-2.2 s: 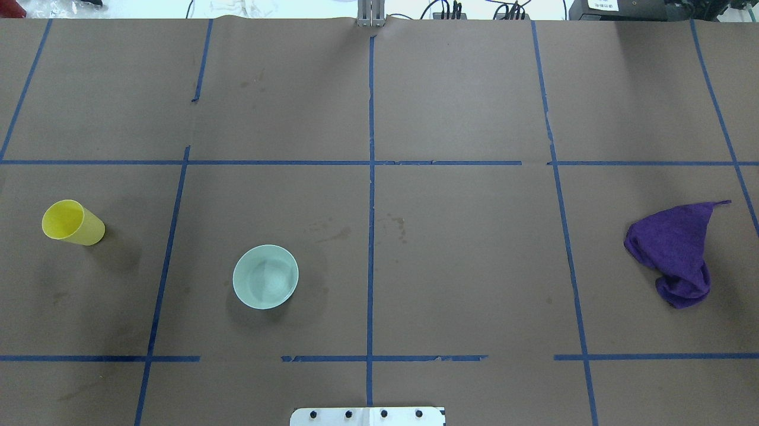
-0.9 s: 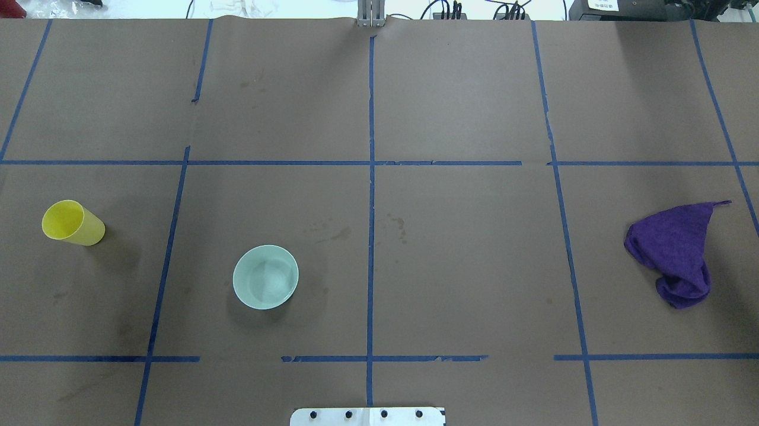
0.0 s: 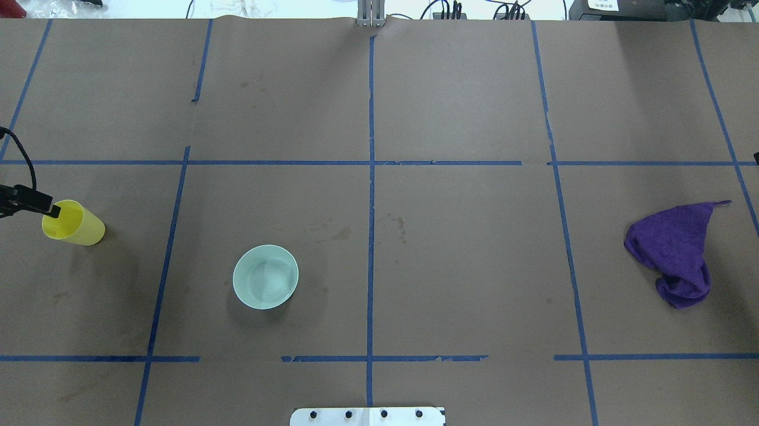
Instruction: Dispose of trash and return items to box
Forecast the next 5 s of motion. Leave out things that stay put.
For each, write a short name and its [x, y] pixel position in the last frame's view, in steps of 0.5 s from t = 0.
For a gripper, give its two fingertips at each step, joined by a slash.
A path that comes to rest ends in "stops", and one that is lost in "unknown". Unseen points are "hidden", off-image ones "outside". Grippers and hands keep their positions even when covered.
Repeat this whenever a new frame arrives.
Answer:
yellow cup: [74, 222] [74, 222] [73, 220] [69, 212] [66, 206] hidden hidden hidden hidden hidden hidden
robot's left gripper: [15, 209]/[56, 212] [28, 219]/[67, 222] [37, 215]/[72, 219] [58, 214]/[63, 215] [13, 174]/[15, 175] outside outside outside outside outside outside
robot's right gripper: [756, 162]/outside [756, 163]/outside [756, 163]/outside [756, 163]/outside [752, 162]/outside [714, 172]/[753, 167] [669, 179]/[711, 176] [658, 187]/[699, 185] [649, 195]/[690, 193] [644, 202]/[685, 199] [668, 236]/[712, 232]

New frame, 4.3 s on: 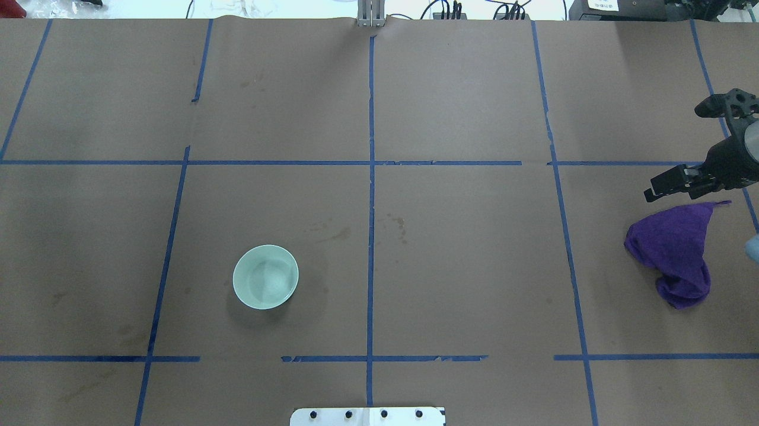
purple cloth: [675, 251] [675, 251] [675, 251] [676, 251] [680, 240] [697, 205] hidden hidden hidden hidden hidden
pale green bowl: [266, 277] [266, 277] [266, 277] [266, 277] [266, 277] [266, 277] [266, 277] [266, 277] [266, 277] [266, 277] [268, 258]
robot's left gripper: outside outside outside outside [27, 142]/[69, 138] [141, 193]/[182, 183] [188, 229]/[230, 219] [206, 248]/[247, 240] [219, 271]/[260, 264] [233, 279]/[265, 274] [249, 272]/[250, 272]
robot's right gripper: [645, 198]/[686, 196] [658, 225]/[702, 220] [675, 250]/[720, 247] [677, 256]/[703, 255] [680, 246]/[682, 246] [741, 187]/[743, 187] outside outside outside outside outside

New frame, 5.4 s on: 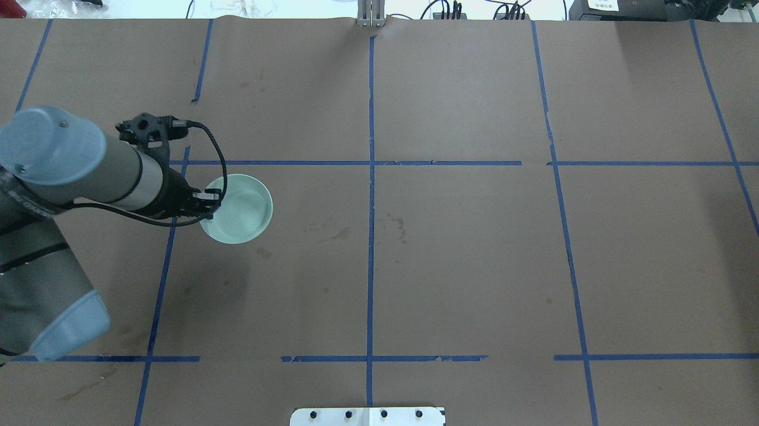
pale green bowl: [236, 208] [85, 157] hidden hidden hidden hidden hidden hidden hidden hidden hidden
robot's left gripper: [209, 215]/[211, 215] [75, 148]/[77, 148] outside outside outside outside outside outside outside outside outside

